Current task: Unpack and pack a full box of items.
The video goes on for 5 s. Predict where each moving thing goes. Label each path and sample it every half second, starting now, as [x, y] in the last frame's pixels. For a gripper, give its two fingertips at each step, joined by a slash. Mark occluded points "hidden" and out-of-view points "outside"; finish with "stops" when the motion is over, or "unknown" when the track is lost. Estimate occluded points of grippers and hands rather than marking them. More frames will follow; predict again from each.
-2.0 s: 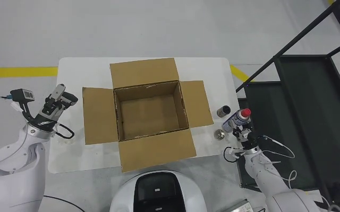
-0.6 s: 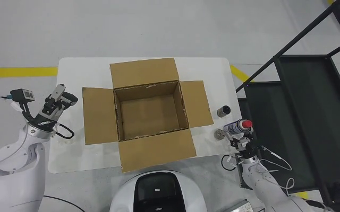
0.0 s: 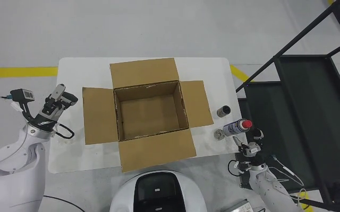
blue spray can with red cap: [237, 127] [237, 127] [236, 127] [239, 124] [235, 118] [221, 111] [210, 109] [199, 108] [164, 106] [148, 106] [151, 109]
robot's right gripper: [232, 137]/[256, 127] [228, 131]/[249, 122] [226, 129]/[243, 121] [227, 125]/[236, 120] [233, 120]/[245, 111] [203, 118]/[214, 103] [197, 116]/[207, 101] [191, 116]/[198, 100] [164, 118]/[159, 103] [151, 114]/[146, 100] [157, 114]/[152, 95]

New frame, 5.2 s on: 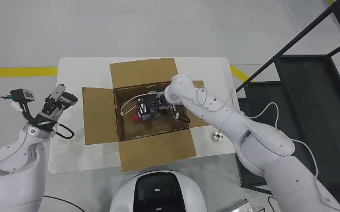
blue spray can with red cap: [151, 112] [156, 120] [159, 125] stops
round metal flange: [217, 136] [217, 136] [217, 136] [217, 136] [217, 136] [217, 136] [217, 136] [217, 136] [218, 135] [222, 127] [209, 114]
robot's right gripper: [158, 119]/[152, 94] [141, 121]/[136, 89] [177, 131]/[182, 95] [212, 138]/[226, 108] [213, 136]/[228, 110] [213, 143]/[228, 123] [212, 145]/[226, 127] [208, 146]/[222, 128] [212, 138]/[217, 132] [215, 133]/[220, 126] [205, 120]/[210, 110]

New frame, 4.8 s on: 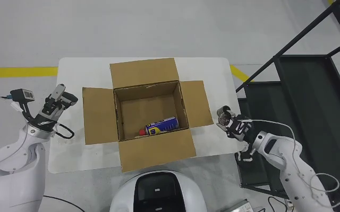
round metal flange: [224, 120] [187, 106] [174, 101] [166, 100] [156, 103] [155, 108] [155, 110] stops
robot's right gripper: [216, 124]/[222, 116] [181, 113]/[184, 102] [169, 108]/[172, 98] [167, 108]/[169, 99] [152, 111]/[152, 101] [155, 112]/[156, 104] [148, 116]/[151, 92] [159, 115]/[165, 85] [193, 118]/[210, 91] [194, 116]/[212, 90] [215, 115]/[235, 99]

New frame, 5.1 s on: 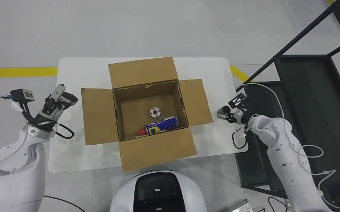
hollow metal cylinder: [224, 111] [224, 111] [224, 111] [224, 109] [220, 96] [198, 88] [170, 91] [161, 93] [147, 98] [142, 103] [135, 108]
robot's right gripper: [216, 117]/[235, 101] [215, 119]/[234, 106] [213, 115]/[232, 105] [216, 112]/[224, 108] [218, 99]/[226, 94] [184, 100]/[190, 89] [163, 101]/[168, 89] [160, 104]/[164, 92] [140, 110]/[142, 99] [141, 112]/[144, 101] [136, 115]/[140, 89]

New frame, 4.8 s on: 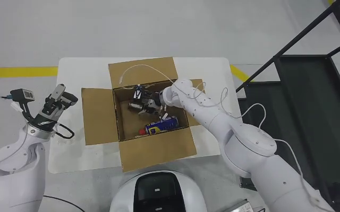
hollow metal cylinder: [135, 107] [134, 110] [133, 114] hidden hidden hidden hidden hidden hidden hidden hidden
robot's left gripper: [74, 92]/[62, 86] [64, 96]/[58, 89] [83, 96]/[73, 92] [97, 93]/[88, 90] [120, 94]/[120, 90] [126, 97]/[130, 96] [123, 93]/[130, 93] [110, 87]/[115, 87] [100, 86]/[103, 86] [69, 83]/[62, 78] [64, 83]/[56, 78]
robot's right gripper: [140, 116]/[144, 95] [142, 110]/[145, 83] [149, 109]/[153, 80] [162, 105]/[166, 80] [207, 99]/[211, 87] [203, 101]/[207, 97] [200, 104]/[197, 94] [179, 114]/[175, 99] [158, 120]/[161, 102] [170, 120]/[168, 100] [190, 122]/[189, 105]

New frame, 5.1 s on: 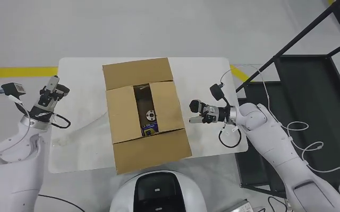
robot's left gripper: [64, 83]/[56, 78] [69, 85]/[66, 79] [88, 73]/[95, 68] [100, 67]/[104, 57] [103, 58]/[96, 51] [104, 71]/[89, 71] [109, 93]/[98, 96] [110, 102]/[107, 107] [106, 102]/[102, 108] [79, 94]/[64, 98] [61, 94]/[35, 97]
robot's right gripper: [190, 122]/[189, 105] [190, 124]/[188, 109] [201, 138]/[198, 135] [193, 149]/[190, 147] [193, 138]/[181, 139] [190, 124]/[179, 124] [186, 114]/[178, 112] [178, 107]/[174, 106] [171, 98]/[171, 102] [164, 98]/[167, 102] [162, 99]/[165, 102]

